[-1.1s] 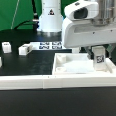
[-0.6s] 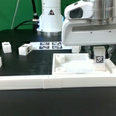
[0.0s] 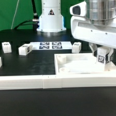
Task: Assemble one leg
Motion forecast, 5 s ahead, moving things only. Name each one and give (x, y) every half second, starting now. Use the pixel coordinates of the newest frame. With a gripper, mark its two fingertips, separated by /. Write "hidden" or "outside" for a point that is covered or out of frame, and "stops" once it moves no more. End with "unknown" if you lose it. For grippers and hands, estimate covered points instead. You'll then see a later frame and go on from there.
gripper: (99, 57)/(108, 59) (101, 56)/(106, 60) (100, 55)/(109, 62) (95, 55)/(115, 61) (93, 57)/outside (93, 59)/(113, 57) (98, 58)/(108, 58) (99, 57)/(109, 59) (102, 56)/(107, 60) (102, 56)/(105, 60) (97, 56)/(108, 64)

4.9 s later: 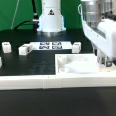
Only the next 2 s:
gripper: (99, 55)/(108, 64) (93, 57)/(112, 62) (93, 57)/outside (92, 61)/(115, 59) (99, 61)/(108, 60)

